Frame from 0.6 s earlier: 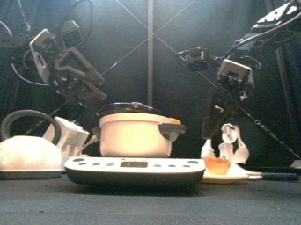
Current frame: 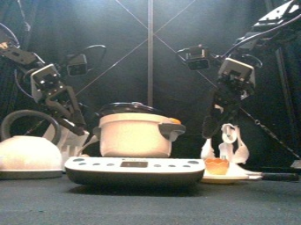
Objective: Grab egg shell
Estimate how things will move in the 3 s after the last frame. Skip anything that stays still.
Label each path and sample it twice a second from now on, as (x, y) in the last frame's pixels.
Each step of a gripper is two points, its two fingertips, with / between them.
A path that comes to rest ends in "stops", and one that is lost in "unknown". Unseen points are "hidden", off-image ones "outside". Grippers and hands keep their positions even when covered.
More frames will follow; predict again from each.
white toy kettle with gray handle: (29, 150) (29, 150) (29, 150) (27, 150) (27, 150) (27, 150) (22, 150)
robot's left gripper: (83, 134)/(82, 126) (86, 152)/(85, 149) (87, 156)/(86, 154) (89, 150)/(89, 148) (91, 145)/(89, 141) (87, 157)/(84, 156) (86, 162)/(84, 162)

